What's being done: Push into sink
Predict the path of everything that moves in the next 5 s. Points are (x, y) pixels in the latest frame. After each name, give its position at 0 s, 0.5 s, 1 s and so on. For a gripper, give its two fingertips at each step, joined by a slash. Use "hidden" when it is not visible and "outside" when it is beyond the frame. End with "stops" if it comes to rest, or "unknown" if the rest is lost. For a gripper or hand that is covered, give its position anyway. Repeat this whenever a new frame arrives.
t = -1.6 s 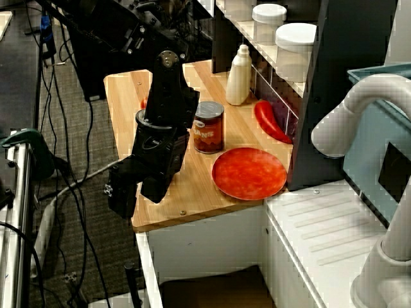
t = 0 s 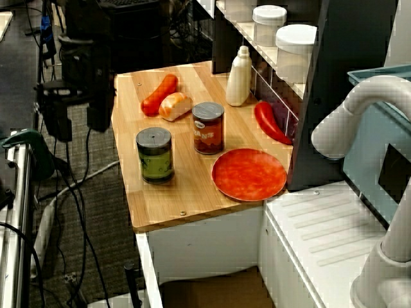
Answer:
green can: (155, 155) (155, 155) (155, 155) (159, 158) (172, 165) (176, 168) (181, 171) (185, 174) (188, 177) stops
black robot gripper: (62, 140)/(98, 130) (68, 132)/(102, 118) (83, 148)/(115, 130) (112, 174)/(139, 155) (127, 184)/(152, 167) (133, 187)/(158, 171) (139, 190)/(163, 176) (143, 194)/(167, 181) (141, 200)/(167, 188) (142, 189)/(166, 178) (142, 176)/(164, 165)

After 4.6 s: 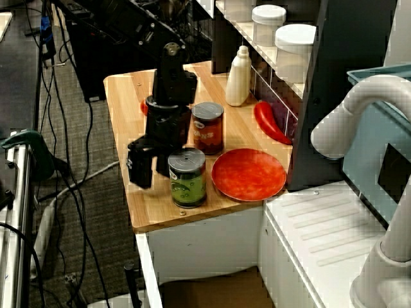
green can: (187, 178) (189, 179) (197, 183) (206, 188) (227, 231) (241, 283) (250, 286) (255, 285) stops
black robot gripper: (143, 187)/(166, 176) (143, 179)/(165, 168) (150, 192)/(173, 181) (157, 206)/(181, 194) (160, 217)/(185, 205) (161, 214)/(185, 202) stops

